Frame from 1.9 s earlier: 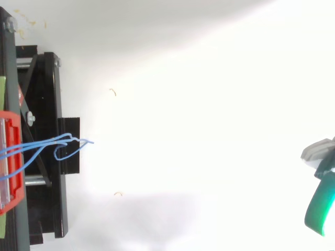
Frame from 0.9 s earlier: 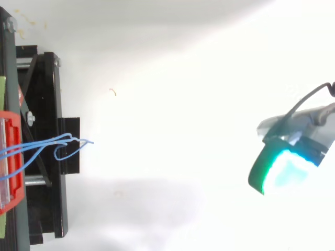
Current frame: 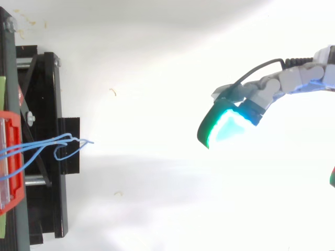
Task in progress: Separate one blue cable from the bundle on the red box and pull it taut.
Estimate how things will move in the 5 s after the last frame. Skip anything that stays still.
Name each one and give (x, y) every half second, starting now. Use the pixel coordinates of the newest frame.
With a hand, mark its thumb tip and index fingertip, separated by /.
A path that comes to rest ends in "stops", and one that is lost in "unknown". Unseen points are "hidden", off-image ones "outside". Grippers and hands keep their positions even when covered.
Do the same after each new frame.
robot hand with glowing fingertips: (334, 172)/(221, 147) (330, 164)/(217, 132) (312, 153)/(209, 115) (272, 140)/(188, 103) (236, 120)/(167, 90) (226, 98)/(165, 72) (209, 84)/(156, 60) (179, 88)/(135, 63) (111, 111)/(82, 95) (90, 128)/(58, 112) (87, 154)/(57, 141)

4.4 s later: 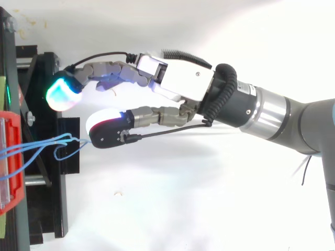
blue cable: (46, 142) (50, 145) (53, 149) (59, 150) (64, 150) (69, 149) (72, 149) (72, 152) (72, 158) (74, 162) (77, 163)
blue cable: (44, 145) (48, 148) (52, 151) (57, 152) (62, 153) (67, 153) (71, 153) (70, 156) (71, 164) (73, 168) (75, 170)
blue cable: (39, 152) (42, 154) (45, 155) (49, 156) (53, 157) (60, 157) (65, 156) (65, 158) (68, 166) (70, 170) (73, 172)
robot hand with glowing fingertips: (91, 122)/(59, 107) (88, 149)/(57, 135) (84, 175)/(56, 164) (82, 181)/(54, 174) (83, 182)/(56, 175) (86, 178)/(63, 173) (87, 167)/(68, 169) (85, 165)/(66, 168) (92, 170)/(74, 170) (96, 177)/(80, 173) (101, 173)/(85, 174)

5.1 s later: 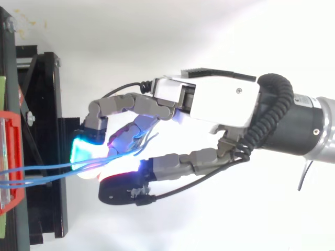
blue cable: (77, 163) (81, 161) (82, 161) (82, 162) (82, 163) (82, 164) (83, 165) (86, 169) (86, 175) (90, 170) (91, 169)
blue cable: (76, 170) (78, 171) (79, 171) (81, 170) (81, 172) (81, 174) (81, 175) (82, 178) (84, 184) (86, 186) (89, 185)
blue cable: (74, 173) (76, 173) (76, 173) (77, 173) (77, 174) (78, 175) (78, 177) (79, 179) (81, 185) (84, 189) (87, 191)
robot hand with glowing fingertips: (103, 171)/(87, 174) (117, 185)/(98, 171) (114, 174)/(100, 170) (119, 182)/(102, 171) (117, 168)/(103, 171) (117, 165)/(103, 172) (118, 167)/(104, 174) (135, 185)/(110, 177) (131, 186)/(116, 187) (146, 201)/(130, 195) (140, 201)/(133, 196)

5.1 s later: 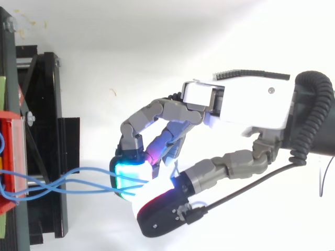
blue cable: (91, 169) (91, 172) (91, 173) (91, 174) (91, 179) (92, 177) (93, 178) (94, 178) (88, 170) (88, 171) (92, 169)
blue cable: (89, 185) (90, 190) (90, 194) (89, 193) (88, 189) (87, 180) (86, 177) (87, 191) (65, 156) (62, 163) (62, 162)
blue cable: (88, 192) (87, 193) (86, 193) (86, 192) (85, 189) (85, 183) (85, 180) (85, 191) (82, 173) stops
robot hand with glowing fingertips: (138, 200)/(133, 196) (146, 203)/(135, 197) (148, 202)/(136, 198) (134, 189)/(136, 198) (137, 197)/(136, 198) (142, 205)/(136, 198) (147, 209)/(136, 198) (134, 189)/(137, 198) (132, 186)/(137, 198) (134, 187)/(137, 198) (141, 179)/(148, 191)

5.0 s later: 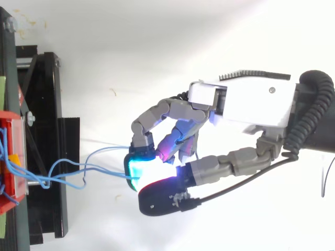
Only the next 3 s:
blue cable: (92, 169) (98, 163) (101, 158) (103, 154) (105, 150) (105, 151) (105, 153)
blue cable: (62, 162) (62, 158) (64, 158) (66, 158) stops
blue cable: (82, 173) (83, 166) (81, 160) (79, 154) (77, 150) stops
robot hand with glowing fingertips: (141, 179)/(148, 191) (163, 168)/(167, 177) (174, 162)/(174, 171) (184, 155)/(180, 164) (193, 150)/(186, 159) (194, 148)/(186, 159) (194, 146)/(186, 159)

